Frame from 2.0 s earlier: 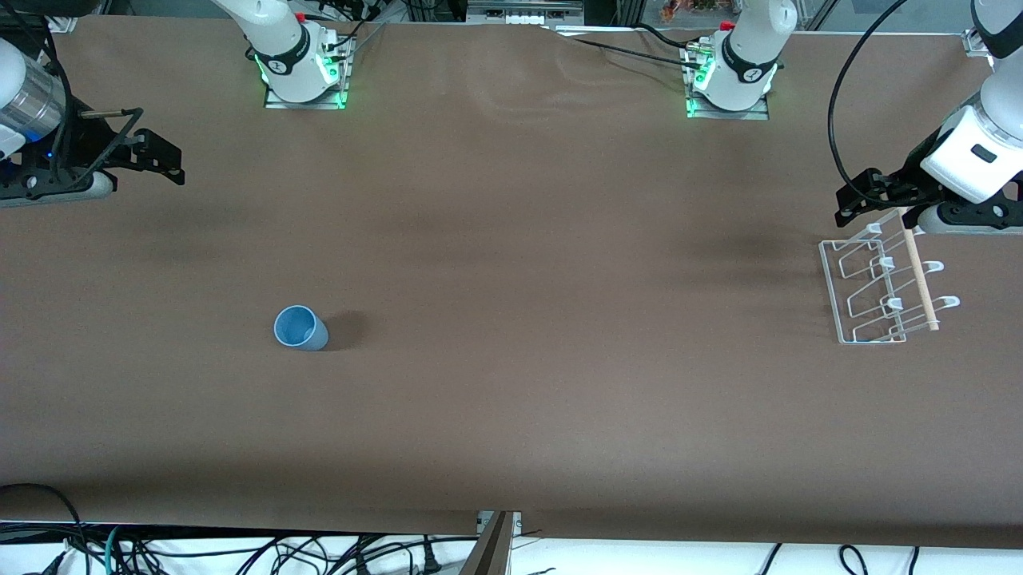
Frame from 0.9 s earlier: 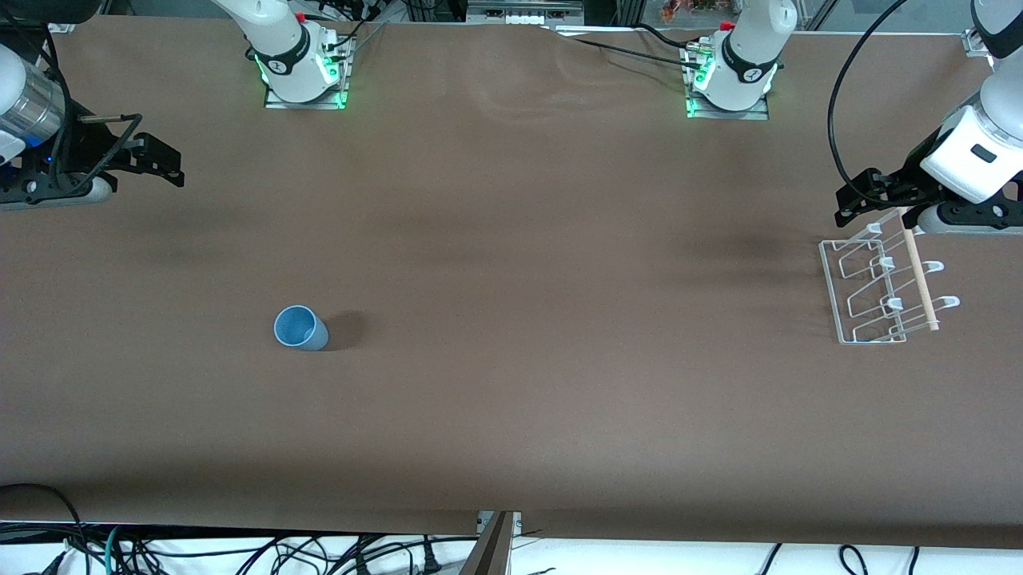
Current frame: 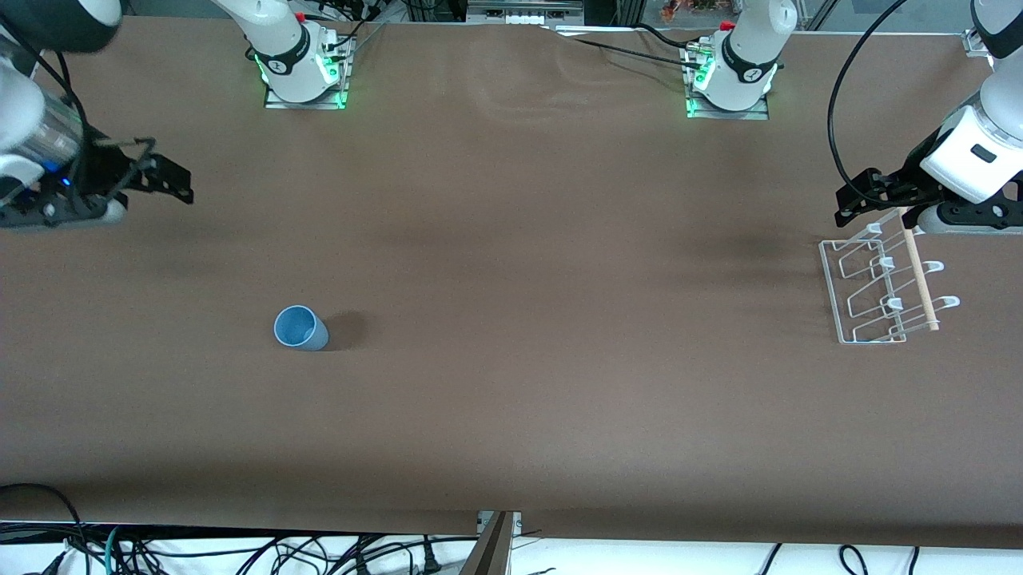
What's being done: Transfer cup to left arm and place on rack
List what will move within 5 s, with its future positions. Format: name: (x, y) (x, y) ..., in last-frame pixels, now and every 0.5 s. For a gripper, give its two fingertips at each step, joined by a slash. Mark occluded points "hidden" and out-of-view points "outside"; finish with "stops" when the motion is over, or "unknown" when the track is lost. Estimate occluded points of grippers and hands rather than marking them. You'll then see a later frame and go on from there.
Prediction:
blue plastic cup: (301, 329) (301, 329) (301, 329) (301, 329) (301, 329) (310, 331) (347, 333) (447, 312) (548, 278) (602, 261) (608, 259)
robot's left gripper: (839, 221)/(900, 223) (838, 221)/(900, 223) (838, 221)/(900, 223) (838, 221)/(900, 223) (838, 221)/(900, 223) (838, 221)/(900, 223) (836, 220)/(897, 222) (783, 201)/(843, 211) (731, 205)/(776, 239) (690, 206)/(717, 259) (659, 232)/(666, 288)
robot's right gripper: (129, 204)/(188, 199) (209, 288)/(257, 282) (237, 330)/(283, 324) (248, 335)/(293, 330) (265, 333)/(305, 329) (289, 332)/(293, 332) (329, 334)/(331, 335) (426, 304)/(428, 305) (543, 267)/(545, 268) (592, 253)/(593, 255) (597, 250)/(599, 251)

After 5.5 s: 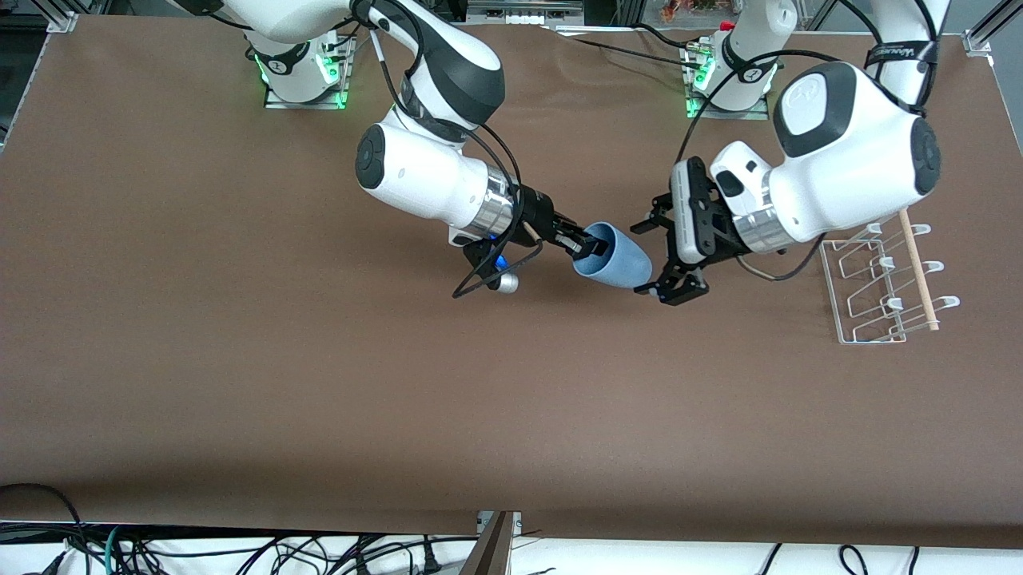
blue plastic cup: (612, 257) (614, 254) (622, 249) (631, 244) (659, 239) (714, 236) hidden hidden hidden (914, 224) (910, 228)
robot's left gripper: (634, 234)/(638, 289) (618, 241)/(621, 285) (618, 241)/(620, 285) (620, 235)/(621, 279) (665, 225)/(664, 269) (750, 218)/(753, 262) (841, 201)/(857, 243) (874, 185)/(904, 218) (902, 199)/(925, 235) (908, 208)/(926, 244) (896, 212)/(912, 246)
robot's right gripper: (601, 247)/(603, 248) (604, 245)/(605, 247) (602, 245)/(607, 249) (581, 230)/(609, 253) (453, 257)/(481, 287) (295, 264)/(329, 287) (197, 269)/(235, 289) (160, 240)/(210, 248) (131, 217)/(188, 216) (124, 213)/(184, 212) (113, 213)/(174, 213)

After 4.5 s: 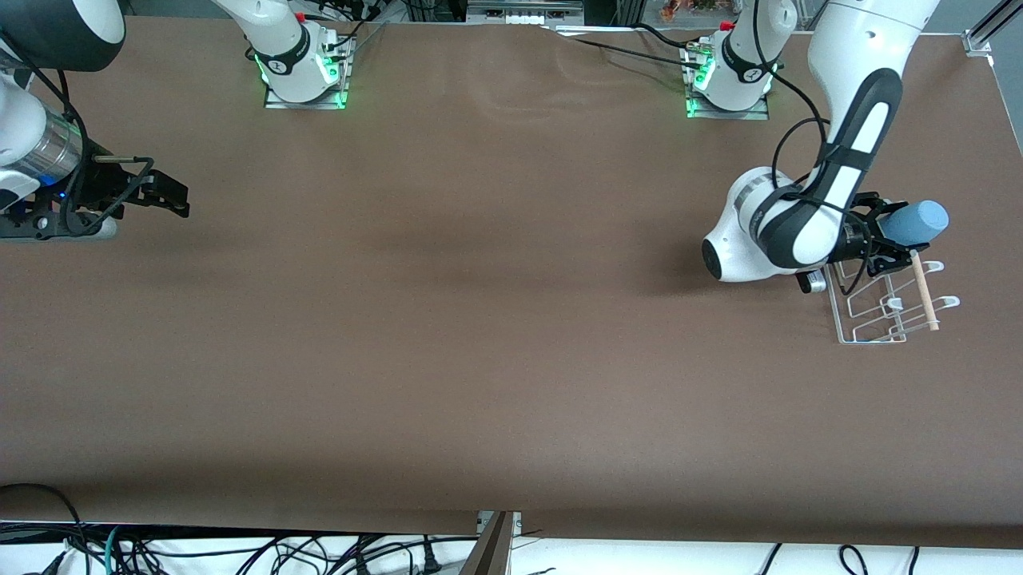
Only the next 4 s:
blue plastic cup: (914, 224) (910, 228) (905, 232) (894, 242) (881, 256) (866, 270) stops
robot's left gripper: (908, 208)/(926, 244) (896, 213)/(912, 246) (900, 220)/(915, 253) (898, 224)/(913, 257) (894, 228)/(909, 262) (889, 231)/(908, 270) (846, 224)/(886, 254) (782, 224)/(837, 243) (767, 214)/(829, 229)

